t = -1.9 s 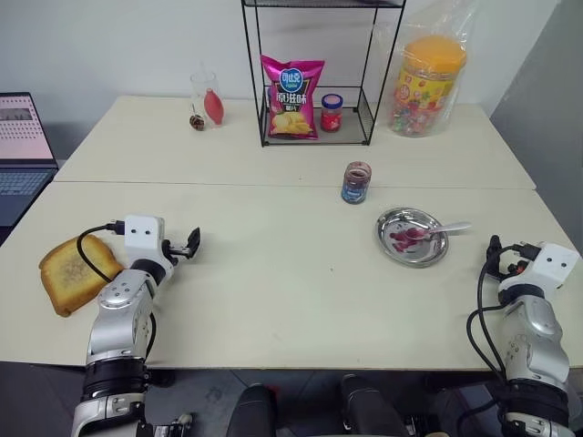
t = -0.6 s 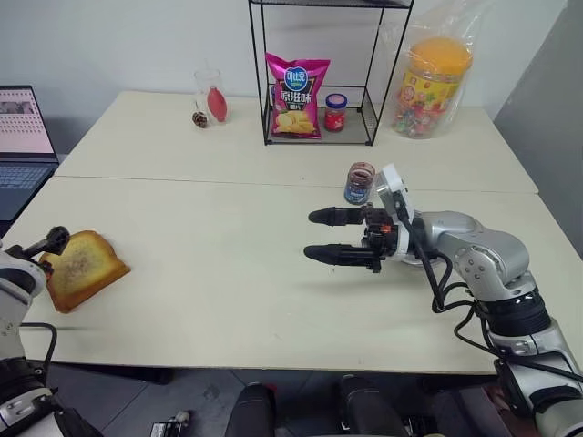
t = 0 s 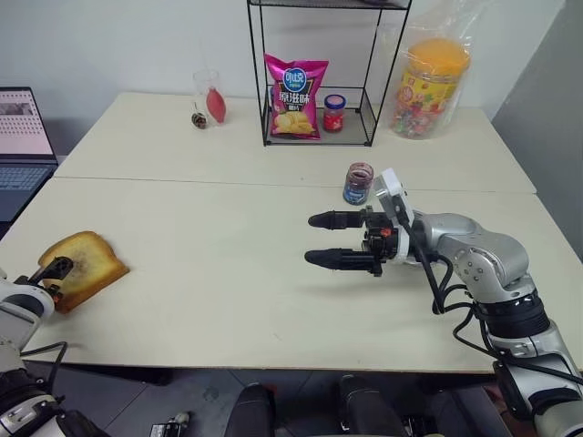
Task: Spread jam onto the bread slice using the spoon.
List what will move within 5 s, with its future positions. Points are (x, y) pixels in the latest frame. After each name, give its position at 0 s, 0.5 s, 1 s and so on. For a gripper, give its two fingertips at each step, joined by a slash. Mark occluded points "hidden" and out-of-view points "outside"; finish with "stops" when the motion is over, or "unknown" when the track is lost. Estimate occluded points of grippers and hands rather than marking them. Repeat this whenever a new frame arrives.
toasted bread slice: (84, 271) (91, 266) (204, 187) (258, 244) (268, 244) (266, 246) (264, 248) stops
metal spoon: hidden hidden (436, 230) (436, 230) (436, 230) (436, 230) (436, 230) (435, 230) (431, 228) (426, 226) (425, 202)
left gripper: (70, 262)/(60, 291) (79, 268)/(75, 280) (188, 181)/(182, 191) (251, 234)/(245, 240) (265, 237)/(252, 232) (286, 237)/(275, 217) (308, 237)/(297, 202) (321, 240)/(312, 198) (322, 240)/(312, 198) (322, 240)/(312, 198) (312, 233)/(298, 195)
right gripper: (304, 257)/(308, 220) (309, 250)/(314, 217) (336, 266)/(344, 234) (337, 258)/(351, 230) (349, 248)/(366, 225) (394, 235)/(407, 232) (439, 223)/(448, 240) (461, 213)/(467, 240) (453, 209)/(458, 231) (445, 206)/(450, 221) (449, 178)/(453, 192)

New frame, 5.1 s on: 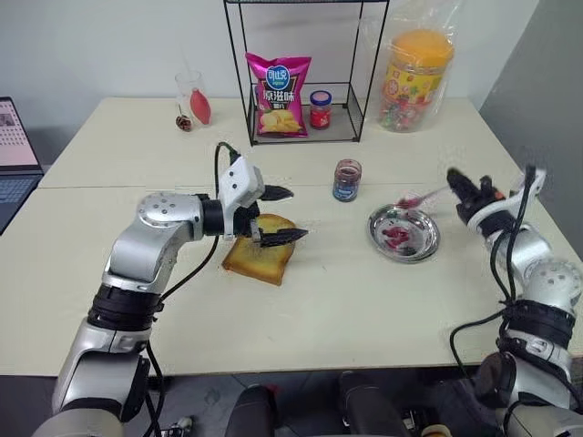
metal spoon: (425, 196) (375, 142) (366, 150) (356, 161) (358, 160) (361, 158) (363, 157) (364, 156) (365, 137) (308, 163) (262, 232)
left gripper: (309, 231)/(294, 194) (307, 212)/(283, 182) (305, 210)/(280, 178) (305, 210)/(280, 178) (304, 209)/(280, 178) (304, 206)/(279, 175) (306, 207)/(281, 176) (305, 207)/(281, 176) (283, 200)/(259, 167) (243, 251)/(216, 218) (230, 300)/(195, 274)
right gripper: (450, 171)/(454, 185) (391, 107)/(395, 123) (373, 116)/(377, 131) (354, 138)/(360, 148) (359, 137)/(364, 147) (368, 132)/(373, 144) (376, 130)/(381, 143) (383, 133)/(387, 143) (387, 112)/(392, 125) (315, 126)/(322, 136) (247, 200)/(254, 198)

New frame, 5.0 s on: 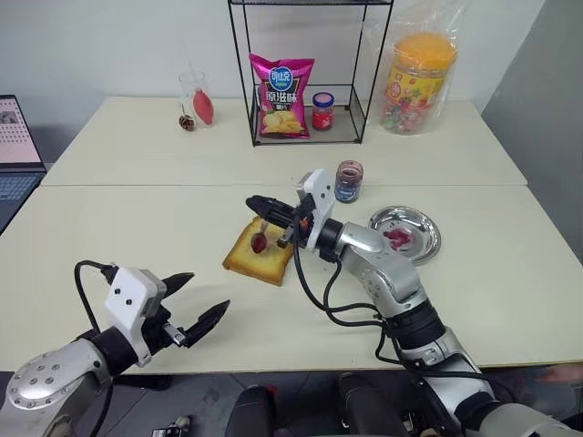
metal spoon: (262, 232) (261, 232) (277, 215) (275, 219) (283, 233) (296, 219) (283, 226) (271, 233) (277, 226) (294, 208) (321, 194)
left gripper: (230, 300)/(195, 274) (232, 293)/(197, 266) (235, 289)/(200, 261) (233, 287)/(199, 260) (232, 290)/(199, 263) (231, 287)/(199, 260) (231, 289)/(199, 261) (230, 290)/(199, 263) (230, 294)/(197, 267) (229, 270)/(199, 238) (226, 234)/(204, 192)
right gripper: (247, 200)/(254, 198) (246, 205)/(253, 202) (263, 191)/(271, 188) (271, 186)/(278, 187) (286, 199)/(293, 205) (302, 186)/(308, 191) (288, 191)/(294, 196) (273, 196)/(281, 201) (281, 190)/(287, 194) (297, 166)/(303, 173) (318, 143)/(324, 153)

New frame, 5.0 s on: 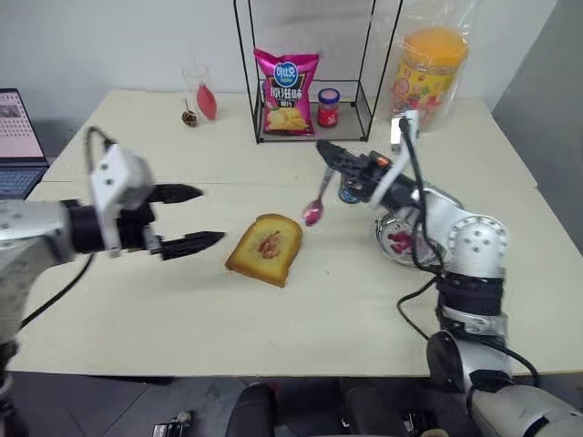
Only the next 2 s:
metal spoon: (321, 194) (420, 213) (421, 229) (416, 229) (415, 229)
left gripper: (226, 234)/(204, 192) (322, 252)/(313, 210) (339, 250)/(330, 211) (337, 246)/(328, 207) (279, 217)/(263, 183)
right gripper: (318, 143)/(324, 153) (436, 174)/(439, 187) (447, 198)/(446, 212) (443, 193)/(446, 213) (448, 174)/(478, 177)

